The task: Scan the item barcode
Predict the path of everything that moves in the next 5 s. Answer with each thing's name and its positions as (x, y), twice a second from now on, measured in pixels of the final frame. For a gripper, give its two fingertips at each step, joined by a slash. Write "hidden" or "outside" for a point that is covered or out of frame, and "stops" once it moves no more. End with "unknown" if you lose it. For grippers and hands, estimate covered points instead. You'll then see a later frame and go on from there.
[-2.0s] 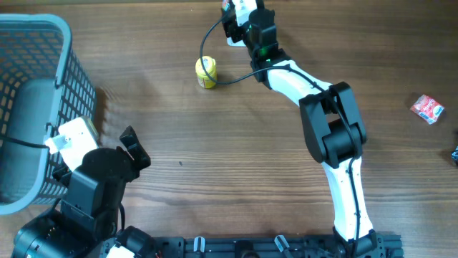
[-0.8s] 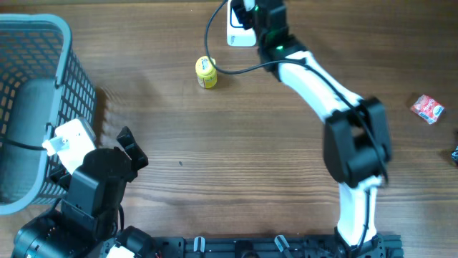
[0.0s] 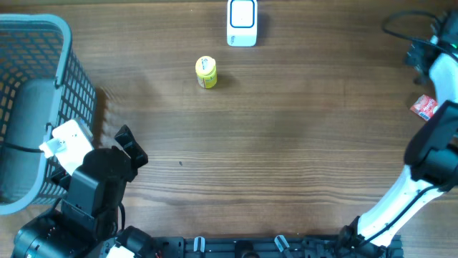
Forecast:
yellow bottle: (206, 72) (206, 72) (206, 72) (206, 72) (206, 72) (208, 76) hidden (229, 95) (241, 114) stops
robot's left gripper: (82, 154)/(125, 130) (83, 154)/(125, 130) (81, 157)/(124, 133) (79, 161)/(122, 137) stops
robot's right gripper: (420, 57)/(446, 65) (444, 89)/outside (396, 0)/(426, 17) (210, 47)/(244, 40) (178, 61)/(209, 47) (186, 72)/(214, 57) (203, 75)/(219, 66) (221, 88)/(237, 87) (230, 104)/(253, 124) (230, 105)/(262, 118) (226, 116)/(255, 96)

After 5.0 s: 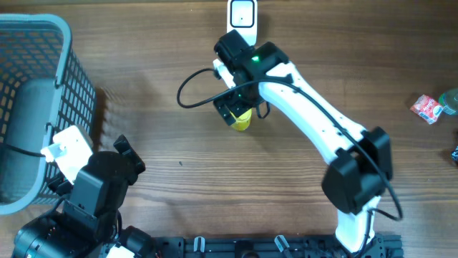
yellow bottle: (241, 117) (241, 117) (241, 117) (240, 117) (240, 122) (241, 136) (242, 149) (242, 149) (229, 110) (232, 38) (232, 6)
robot's right gripper: (226, 116)/(255, 96) (228, 128)/(247, 112) (228, 129)/(247, 114) (228, 125)/(243, 114) (234, 131)/(249, 122) (232, 151)/(250, 149) (229, 152)/(248, 156) (229, 152)/(248, 156) (217, 109)/(234, 109) (228, 36)/(245, 32) (224, 1)/outside

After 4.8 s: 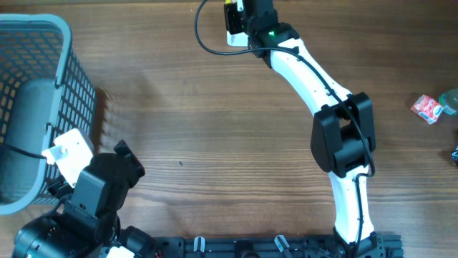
yellow bottle: (232, 6) (232, 6) (240, 4) hidden (240, 4) hidden (423, 58) (417, 70) stops
robot's left gripper: (78, 169)/(122, 145) (72, 169)/(117, 144) (72, 169)/(117, 144) (70, 169)/(115, 144) (69, 169)/(114, 144) (66, 169)/(112, 143) (68, 165)/(113, 139) (77, 164)/(121, 139) (74, 169)/(118, 145) (16, 134)/(71, 112) (1, 53)/(79, 44)
robot's right gripper: (226, 6)/(245, 2) (227, 5)/(244, 1) outside outside (235, 5)/outside (269, 3)/outside (404, 40)/(425, 47) (402, 69)/(426, 82) (430, 37)/outside (428, 78)/outside (418, 124)/outside

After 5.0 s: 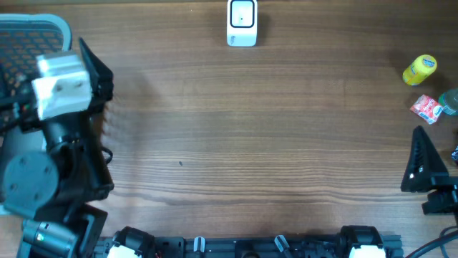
robot's left gripper: (1, 53)/(79, 44) outside/(53, 139) (1, 163)/(77, 148) (24, 205)/(100, 196) (6, 218)/(94, 208) (64, 145)/(122, 144) (89, 136)/(133, 131) (108, 158)/(146, 152) (119, 180)/(155, 173) stops
robot's right gripper: (418, 124)/outside outside (432, 224)/outside (401, 198)/outside (363, 153)/(417, 149) (316, 151)/(358, 128) (306, 152)/(341, 130) (306, 152)/(341, 130) (309, 146)/(346, 128) (319, 138)/(360, 126) (320, 138)/(360, 127)

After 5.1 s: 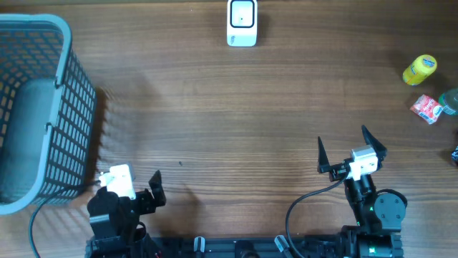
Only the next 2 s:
robot's left gripper: (122, 180)/(157, 174) (119, 127)/(162, 136) (135, 135)/(172, 142) (130, 136)/(166, 138) (131, 136)/(166, 138)

